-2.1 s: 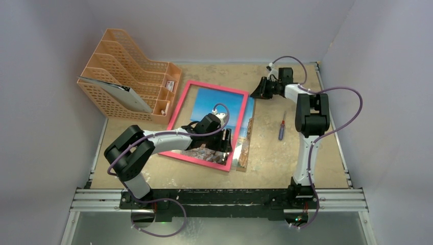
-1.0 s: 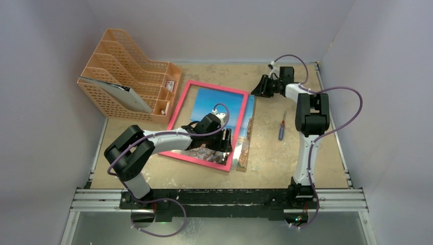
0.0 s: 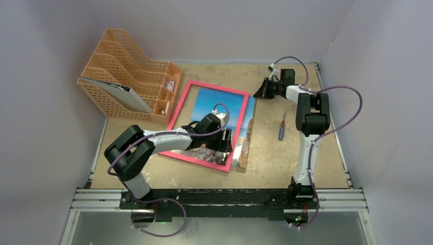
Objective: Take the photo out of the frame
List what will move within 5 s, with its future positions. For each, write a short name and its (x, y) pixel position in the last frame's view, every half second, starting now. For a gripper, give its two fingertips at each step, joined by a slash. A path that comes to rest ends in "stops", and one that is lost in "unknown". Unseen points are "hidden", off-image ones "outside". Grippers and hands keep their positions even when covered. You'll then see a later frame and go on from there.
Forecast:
robot's left gripper: (221, 147)/(232, 150) (221, 147)/(232, 149) (221, 147)/(232, 149) (219, 146)/(230, 148) (215, 141)/(228, 143) (212, 139)/(226, 141) (213, 144)/(226, 147) stops
robot's right gripper: (253, 96)/(253, 96) (253, 97)/(253, 97) (253, 97)/(253, 98) (254, 97)/(254, 97) (257, 90)/(257, 90) (261, 93)/(261, 93) (256, 99)/(260, 100) (256, 94)/(259, 95) (254, 97)/(257, 98) stops

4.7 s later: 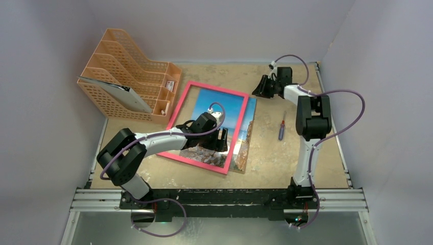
robot's left gripper: (214, 146)/(227, 149) (214, 146)/(227, 149) (214, 146)/(227, 149) (214, 146)/(227, 149) (215, 146)/(228, 149) (215, 145)/(228, 148) (215, 145)/(228, 148) (215, 145)/(228, 149) (192, 143)/(210, 145) (174, 142)/(193, 140) (174, 141)/(192, 138)
robot's right gripper: (252, 94)/(255, 95) (252, 95)/(255, 96) (253, 96)/(255, 97) (253, 98)/(254, 98) (253, 101)/(255, 102) (254, 104)/(255, 104) (252, 107)/(254, 107) (250, 113)/(257, 115) (242, 146)/(248, 149) (242, 155)/(250, 159) (238, 160)/(246, 163)

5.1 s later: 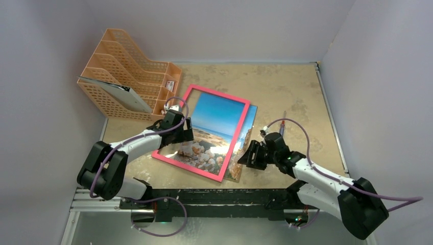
robot's right gripper: (238, 161)/(246, 165) (237, 155)/(243, 158) (235, 154)/(241, 157) (236, 156)/(241, 159) (236, 156)/(242, 159) (236, 154)/(241, 157) (236, 154)/(242, 157) (236, 156)/(242, 159) (234, 155)/(239, 158) (231, 153)/(235, 157) (229, 155)/(233, 159)

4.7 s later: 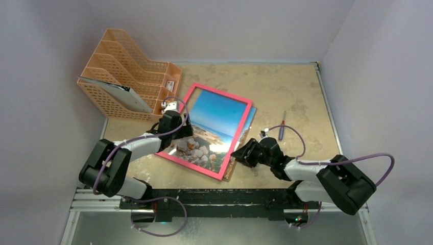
robot's left gripper: (177, 135)/(193, 132) (180, 134)/(196, 131) (182, 134)/(197, 131) (182, 134)/(197, 131) (182, 134)/(197, 131) (182, 134)/(197, 131) (182, 134)/(197, 131) (182, 133)/(197, 130) (181, 133)/(196, 130) (182, 133)/(197, 130) (189, 140)/(203, 136)
robot's right gripper: (231, 154)/(235, 158) (228, 153)/(231, 157) (234, 151)/(238, 155) (235, 157)/(239, 160) (235, 158)/(239, 161) (236, 159)/(238, 161) (235, 160)/(236, 161) (235, 161)/(236, 161) (233, 159)/(233, 159) (232, 160)/(232, 160) (238, 141)/(238, 141)

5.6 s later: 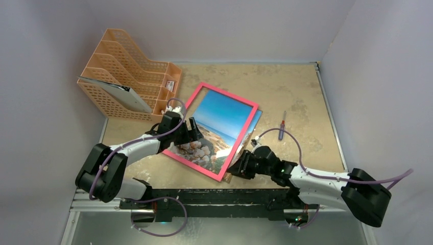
beach photo: (216, 132) (216, 132) (216, 132) (216, 132) (216, 132) (216, 131) (216, 129) (228, 133) (272, 69) (263, 81) (238, 66)
robot's left gripper: (188, 140)/(202, 137) (188, 140)/(202, 137) (188, 140)/(202, 137) (188, 140)/(202, 136) (188, 139)/(202, 136) (188, 139)/(202, 135) (186, 141)/(201, 137) (183, 145)/(198, 142) (179, 138)/(195, 134) (160, 138)/(178, 132) (146, 133)/(164, 125)
robot's right gripper: (228, 170)/(231, 173) (226, 172)/(230, 175) (226, 172)/(229, 175) (224, 171)/(226, 173) (226, 170)/(227, 171) (223, 170)/(223, 170) (228, 162)/(228, 162) (247, 154)/(247, 154) (275, 56)/(275, 56) (227, 72)/(227, 72) (227, 39)/(227, 39)

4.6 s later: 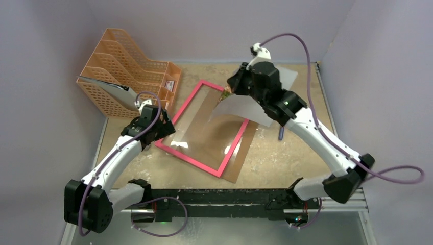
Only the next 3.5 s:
pink picture frame: (209, 126) (209, 126) (209, 126) (209, 126) (211, 126) (217, 127) (223, 128) (223, 128)
beach photo: (254, 95) (232, 54) (211, 105) (219, 125) (219, 125) (222, 125) stops
small clear jar: (143, 142) (143, 142) (143, 142) (135, 156) (135, 156) (135, 156) hidden (135, 156)
robot's left gripper: (154, 137)/(172, 129) (141, 133)/(159, 124) (143, 133)/(159, 124) (149, 137)/(164, 128) (163, 134)/(177, 127) (172, 138)/(184, 132) (175, 150)/(189, 144) (167, 127)/(185, 123)
robot's right gripper: (230, 79)/(230, 79) (218, 40)/(218, 40) (236, 118)/(236, 118) (247, 145)/(247, 145) (243, 138)/(251, 144) (246, 139)/(259, 146) (248, 134)/(262, 141) (252, 115)/(269, 120)

